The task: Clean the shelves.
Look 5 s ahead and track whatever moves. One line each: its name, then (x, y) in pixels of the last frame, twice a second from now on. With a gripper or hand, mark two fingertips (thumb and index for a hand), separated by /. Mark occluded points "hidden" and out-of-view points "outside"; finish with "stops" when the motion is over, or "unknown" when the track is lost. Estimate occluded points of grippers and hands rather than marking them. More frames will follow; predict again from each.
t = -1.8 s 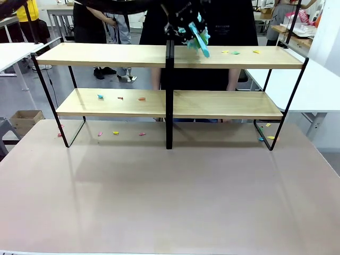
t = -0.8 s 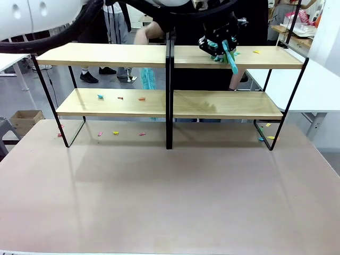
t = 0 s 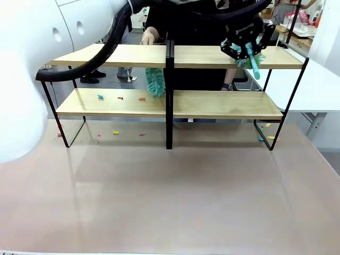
turquoise microfiber duster: (250, 57) (265, 56) (261, 49) (251, 27) (216, 19) (161, 24) (106, 28) (69, 36) (37, 45) (31, 36) (25, 27)
turquoise microfiber duster: (154, 71) (117, 77) (91, 80) (81, 80) (95, 89) (119, 102) (144, 116) (150, 119) (151, 119) (141, 118) (132, 116)
green paper scrap: hidden (276, 138) (268, 148) (263, 155) stops
yellow paper scrap: hidden (284, 113) (272, 147) (263, 170) stops
blue paper scrap: (100, 97) hidden (71, 130) stops
red paper scrap: (120, 98) (92, 98) (67, 119) (57, 133) stops
orange paper scrap: (142, 99) hidden (58, 134) stops
pink paper scrap: (142, 134) (142, 134) (142, 134) (142, 134) (142, 134) (142, 134) (142, 134) (142, 134) (142, 134) (131, 134) (120, 135)
left gripper: (249, 64)/(258, 62) (256, 64)/(257, 59) (249, 56)/(244, 56) (239, 32)/(233, 35) (205, 17)/(202, 18) (150, 13)/(152, 11) (95, 8)/(102, 4) (55, 38)/(57, 38) (19, 76)/(14, 83) outside outside
hand on the left: (151, 45)/(144, 48) (127, 51)/(120, 54) (118, 54)/(110, 57) (123, 55)/(114, 58) (130, 66)/(122, 70) (138, 83)/(131, 88) (145, 101)/(141, 105) (145, 102)/(141, 107) (143, 100)/(139, 105) (141, 96)/(136, 100) (139, 92)/(133, 94)
hand on the right: (218, 99)/(217, 105) (213, 98)/(211, 104) (210, 97)/(208, 103) (210, 97)/(208, 103) (209, 97)/(207, 103) (207, 98)/(205, 103) (205, 98)/(203, 104) (205, 100)/(204, 106) (206, 101)/(205, 107) (206, 98)/(205, 104) (207, 95)/(205, 101)

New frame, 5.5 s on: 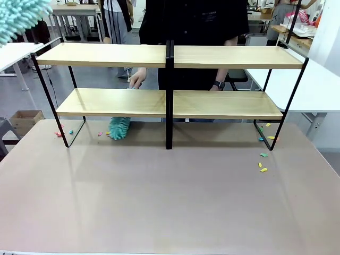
turquoise microfiber duster: (19, 18) (20, 19) (20, 19) (20, 19) (30, 82) (43, 161) (55, 184) (65, 174) (68, 180) (70, 189) (70, 192)
turquoise microfiber duster: (123, 115) (103, 116) (91, 114) (105, 107) (125, 110) (147, 117) hidden hidden (154, 120) (159, 120) (163, 120)
pink paper scrap: (100, 134) (81, 136) hidden (76, 136) stops
yellow paper scrap: (108, 133) hidden hidden (58, 132) stops
pink paper scrap: (109, 135) hidden hidden (59, 135) stops
left gripper: outside outside outside outside outside outside outside (6, 180)/(7, 171) (7, 177)/(11, 172) (5, 165)/(5, 161) (3, 155)/(0, 150)
right gripper: outside outside outside outside outside (330, 131)/(339, 153) (315, 136)/(328, 157) (297, 141)/(313, 162) (300, 140)/(316, 160) stops
hand on the left: (137, 88)/(130, 88) (125, 88)/(118, 89) (121, 89)/(112, 90) (128, 88)/(121, 88) (137, 94)/(132, 95) (147, 101)/(142, 105) (149, 110)/(146, 114) (148, 119)/(145, 122) (150, 113)/(147, 117) (156, 106)/(153, 111) (161, 105)/(158, 109)
hand on the right: (208, 92)/(206, 98) (207, 92)/(205, 98) (206, 92)/(204, 98) (205, 92)/(203, 98) (207, 94)/(205, 100) (209, 96)/(208, 102) (212, 106)/(212, 111) (214, 118)/(215, 122) (213, 109)/(213, 115) (217, 103)/(217, 108) (222, 103)/(221, 109)

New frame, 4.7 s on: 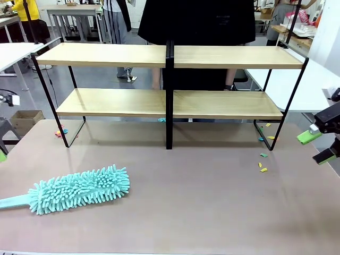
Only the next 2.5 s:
left gripper: (5, 159)/(0, 153) (4, 152)/(7, 149) (17, 137)/(43, 144) (44, 105)/(67, 121) (40, 68)/(52, 90) (43, 69)/(54, 91)
right gripper: (299, 140)/(316, 161) (302, 129)/(317, 154) (308, 94)/(321, 132) (313, 84)/(322, 126) stops

